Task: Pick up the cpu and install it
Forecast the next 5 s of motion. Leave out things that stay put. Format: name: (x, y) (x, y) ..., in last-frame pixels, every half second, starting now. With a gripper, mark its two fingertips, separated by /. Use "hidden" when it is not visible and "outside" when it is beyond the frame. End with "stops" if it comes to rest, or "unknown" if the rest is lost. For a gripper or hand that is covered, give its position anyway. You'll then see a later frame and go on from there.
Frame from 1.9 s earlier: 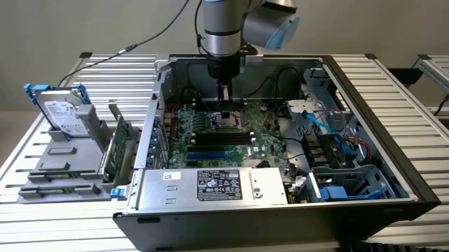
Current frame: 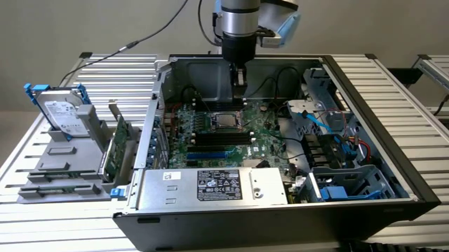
gripper: (237, 105)/(236, 103) (241, 102)/(241, 101) (246, 99)/(246, 99) (254, 99)/(254, 98) (262, 98)/(262, 98) (269, 99)/(269, 99) (269, 102)/(269, 101) (269, 105)/(269, 105) (268, 108)/(268, 108) (264, 108)/(264, 108) (262, 108)/(261, 108)

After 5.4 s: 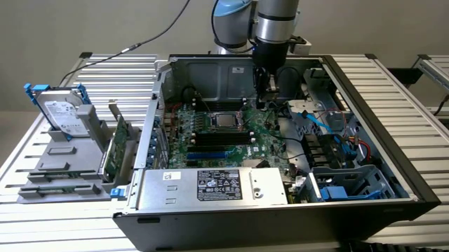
metal CPU socket lever: (248, 120) (245, 119) (242, 118) (239, 116) (233, 123) (229, 127) stops
gripper: (260, 108)/(260, 108) (256, 108)/(256, 108) (250, 108)/(250, 108) (244, 108)/(244, 108) (239, 108)/(239, 108) (235, 108)/(235, 108) (232, 109)/(232, 109) (228, 110)/(228, 109) (222, 110)/(222, 110) (218, 112)/(218, 112) (216, 113)/(216, 113)

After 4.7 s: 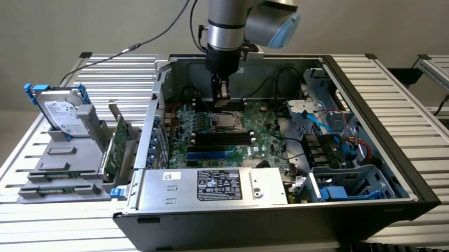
gripper: (217, 112)/(217, 112) (216, 113)/(216, 113) (216, 115)/(215, 115) (215, 117)/(215, 117) (213, 118)/(213, 117) (213, 118)/(213, 118) stops

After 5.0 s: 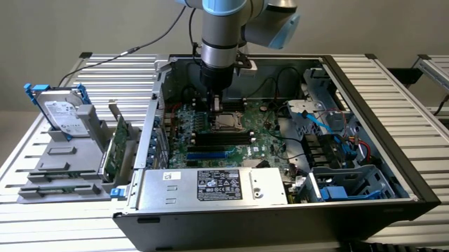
gripper: (212, 121)/(212, 121) (212, 121)/(212, 121) (212, 120)/(212, 120) (212, 119)/(212, 119) (209, 119)/(209, 119) (203, 119)/(203, 119) (201, 116)/(201, 116) (200, 114)/(200, 114) (199, 112)/(199, 112) stops

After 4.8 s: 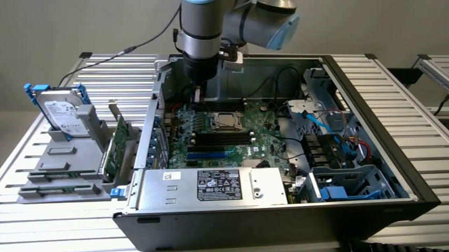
gripper: (199, 110)/(199, 110) (199, 108)/(199, 107) (198, 105)/(198, 105) (198, 103)/(198, 103) (198, 102)/(198, 102) (198, 101)/(198, 101) (197, 101)/(197, 101) (197, 101)/(197, 101) (197, 100)/(197, 100) (197, 99)/(197, 99) (197, 96)/(197, 96)

